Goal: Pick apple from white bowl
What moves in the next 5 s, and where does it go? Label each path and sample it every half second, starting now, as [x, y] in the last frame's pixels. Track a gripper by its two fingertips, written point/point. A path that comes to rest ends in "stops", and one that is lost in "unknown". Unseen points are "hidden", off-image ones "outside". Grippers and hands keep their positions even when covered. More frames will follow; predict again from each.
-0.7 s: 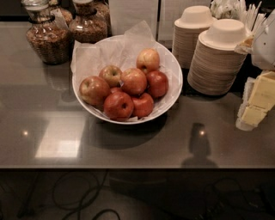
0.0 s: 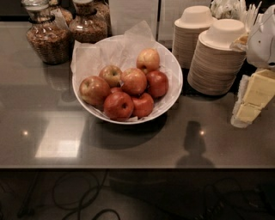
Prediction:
robot gripper with yellow fingers: [231, 46]/[238, 125] [217, 44]/[228, 123] [200, 48]/[213, 121] [181, 55]/[196, 120] [166, 69]/[177, 109] [155, 64]/[172, 110] [151, 55]/[175, 115] [150, 51]/[175, 114] [146, 63]/[159, 98] [137, 52]/[157, 101] [130, 56]/[148, 100]

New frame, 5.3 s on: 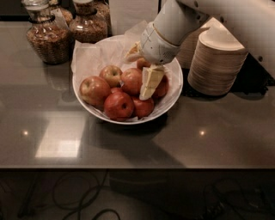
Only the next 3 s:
red-yellow apple with sticker: [134, 82] [133, 82] [132, 81] [132, 81] [133, 81] [134, 79] [137, 70]
robot gripper with yellow fingers: [125, 60]/[143, 98] [122, 62]/[141, 99] [121, 64]/[139, 98] [122, 67]/[137, 96] [122, 69]/[137, 97] [124, 66]/[138, 94] [127, 57]/[140, 87]

